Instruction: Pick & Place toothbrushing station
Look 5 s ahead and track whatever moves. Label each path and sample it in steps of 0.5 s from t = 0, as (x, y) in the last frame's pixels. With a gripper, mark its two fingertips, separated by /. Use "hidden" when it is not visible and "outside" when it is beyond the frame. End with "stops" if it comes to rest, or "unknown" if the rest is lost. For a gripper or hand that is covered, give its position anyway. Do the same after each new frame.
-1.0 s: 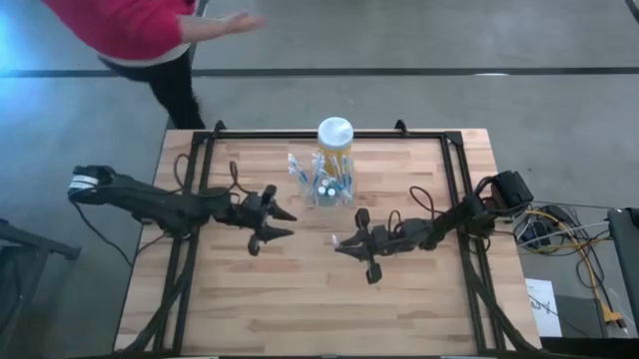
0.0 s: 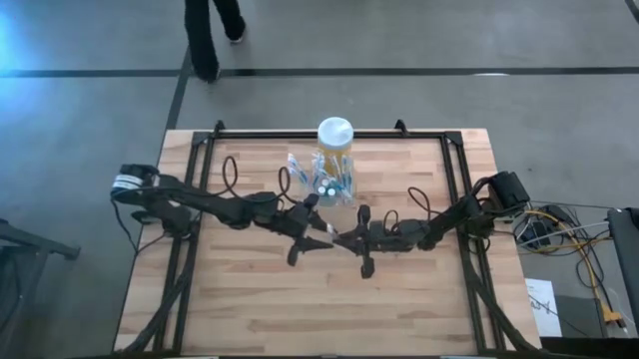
small white-capped toothpaste tube: (333, 234) (333, 234) (323, 230) hidden hidden hidden hidden hidden hidden hidden (334, 183)
robot's left gripper: (337, 233)/(333, 246) (341, 236)/(341, 238) (335, 233)/(334, 235) (331, 201)/(331, 202) (349, 176)/(350, 177) (352, 181)/(353, 182) (352, 181)/(356, 190) (348, 178)/(353, 187) (353, 193)/(355, 204) (354, 189)/(356, 200) (329, 188)/(328, 201)
robot's right gripper: (333, 239)/(333, 238) (333, 239)/(333, 238) (337, 241)/(337, 231) (363, 232)/(364, 229) (367, 232)/(367, 232) stops

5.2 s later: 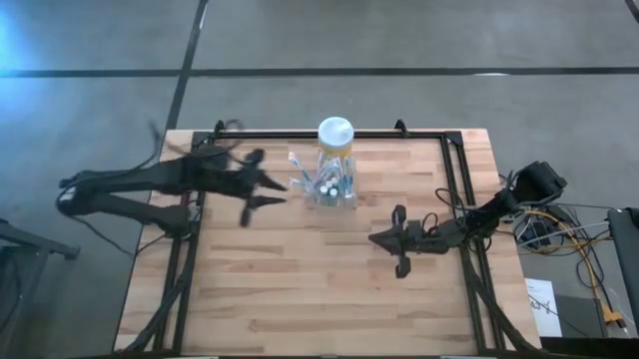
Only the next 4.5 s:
robot's left gripper: (291, 189)/(290, 199) (249, 192)/(249, 192) (243, 199)/(243, 199) (252, 211)/(252, 211) stops
robot's right gripper: (369, 238)/(369, 237) (390, 213)/(390, 213) (412, 204)/(412, 204) (405, 207)/(405, 206) stops

